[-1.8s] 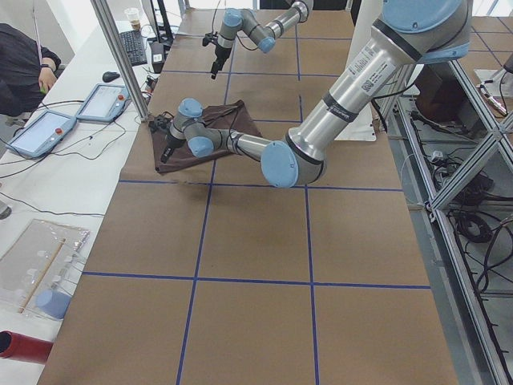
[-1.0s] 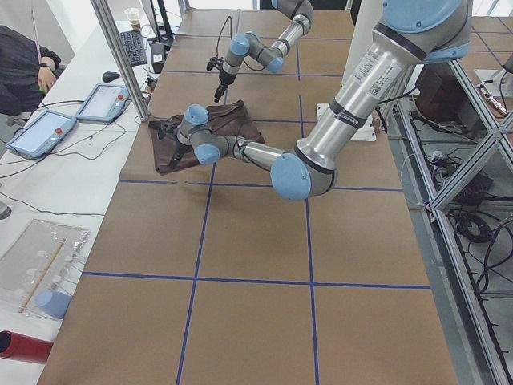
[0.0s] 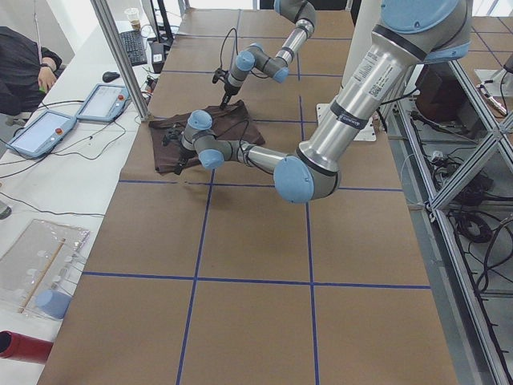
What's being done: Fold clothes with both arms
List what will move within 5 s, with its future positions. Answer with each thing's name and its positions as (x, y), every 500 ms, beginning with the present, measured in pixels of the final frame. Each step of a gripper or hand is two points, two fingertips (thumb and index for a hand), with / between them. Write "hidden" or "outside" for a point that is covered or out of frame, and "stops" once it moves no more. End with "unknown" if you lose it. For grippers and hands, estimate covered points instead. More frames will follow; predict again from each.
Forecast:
dark brown garment: (204, 136) (204, 136) (205, 135) (207, 135) (209, 135) (222, 126) (237, 115) stops
robot's right gripper: (222, 109)/(224, 104) (222, 110)/(224, 104) (222, 108)/(222, 107) (221, 107)/(222, 107) (225, 107)/(225, 106) (250, 101)/(250, 101) (262, 93)/(262, 92) (268, 90)/(268, 83) (278, 97)/(275, 88) (277, 97)/(276, 95) (277, 96)/(276, 96)

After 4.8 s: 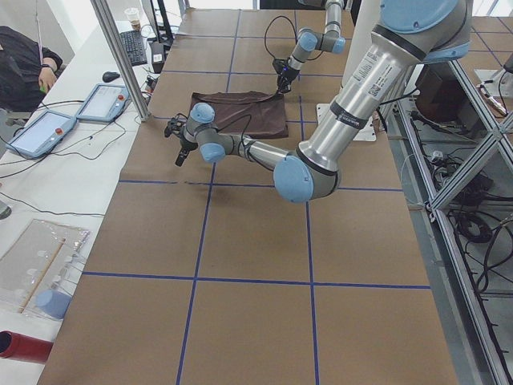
robot's left gripper: (179, 165)/(187, 150) (179, 164)/(187, 150) (180, 165)/(188, 150) (180, 164)/(189, 150) (182, 159)/(191, 145) (215, 143)/(218, 126) (261, 135)/(259, 121) (279, 135)/(276, 121) (283, 136)/(280, 123) (286, 135)/(282, 124) (287, 132)/(284, 125)
robot's right gripper: (277, 97)/(276, 95) (276, 96)/(276, 95) (276, 92)/(276, 92) (278, 92)/(278, 91) (275, 88)/(274, 80) (263, 75)/(263, 69) (258, 70)/(259, 65) stops

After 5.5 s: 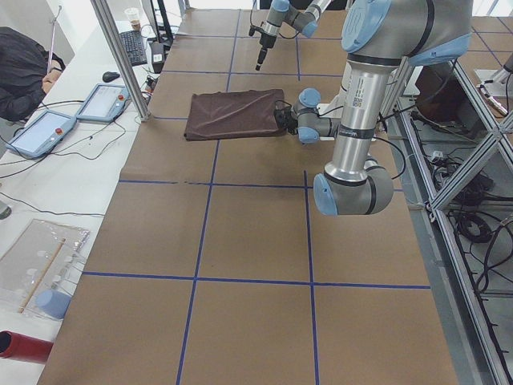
seated person's hand: (46, 77)/(42, 83) (46, 77)/(42, 83) (47, 77)/(43, 83) (47, 77)/(43, 83) (47, 77)/(43, 83) (47, 77)/(43, 83) (50, 72)/(47, 79) (52, 67)/(52, 74) (54, 62)/(56, 69) (53, 58)/(59, 64) (54, 59)/(61, 64)
robot's right gripper: (257, 71)/(259, 66) (255, 74)/(259, 69) (257, 83)/(261, 78) (262, 89)/(265, 84) (264, 93)/(267, 87) (264, 96)/(267, 91) stops

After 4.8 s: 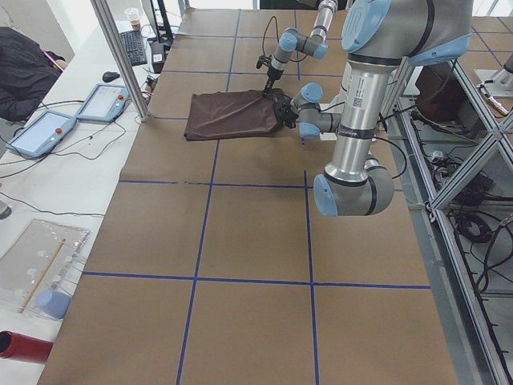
dark brown garment: (237, 115) (237, 114) (241, 112) (245, 111) (262, 111) (262, 113) (258, 116) stops
robot's left gripper: (282, 121)/(282, 121) (282, 121)/(281, 121) (282, 117)/(282, 116) (291, 101)/(291, 100) (300, 91)/(300, 90) (285, 101)/(285, 100) (261, 111)/(261, 111) (248, 121)/(248, 120) (246, 127)/(246, 124) (246, 130)/(248, 116) (245, 131)/(248, 116)
robot's right gripper: (264, 97)/(266, 94) (265, 96)/(265, 95) (266, 93)/(266, 92) (271, 82)/(272, 81) (285, 69)/(285, 69) (274, 81)/(274, 81) (256, 88)/(256, 88) (251, 93)/(251, 93) (249, 94)/(251, 91) (248, 91)/(252, 82) (260, 102)/(262, 91)

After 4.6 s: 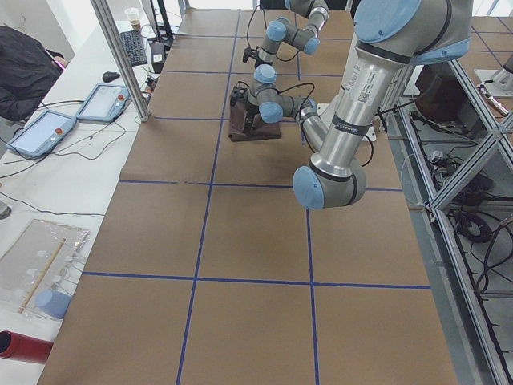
robot's right gripper: (252, 93)/(255, 84) (261, 104)/(262, 92) (263, 111)/(264, 97) (265, 113)/(265, 99) (265, 114)/(266, 101) (265, 115)/(266, 102) (262, 114)/(263, 100) (247, 106)/(248, 92) (225, 101)/(227, 88) (220, 95)/(222, 83) (220, 94)/(221, 81)

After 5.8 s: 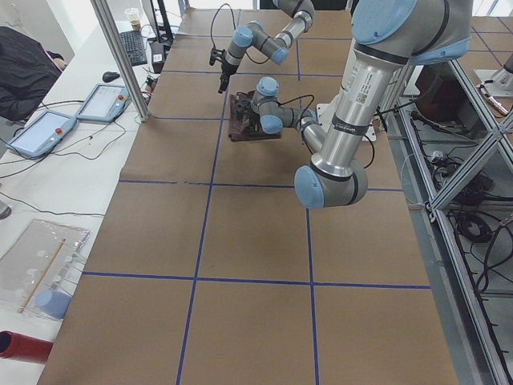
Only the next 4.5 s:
robot's left gripper: (249, 128)/(249, 128) (235, 134)/(235, 133) (229, 139)/(228, 137) (224, 139)/(225, 124) stops
robot's right gripper: (221, 93)/(222, 80) (222, 91)/(224, 79) (225, 89)/(226, 77) (237, 96)/(238, 84) (254, 107)/(253, 94) (260, 110)/(257, 98) (262, 110)/(259, 100) (262, 110)/(259, 101) (252, 99)/(252, 99) (235, 90)/(235, 90)

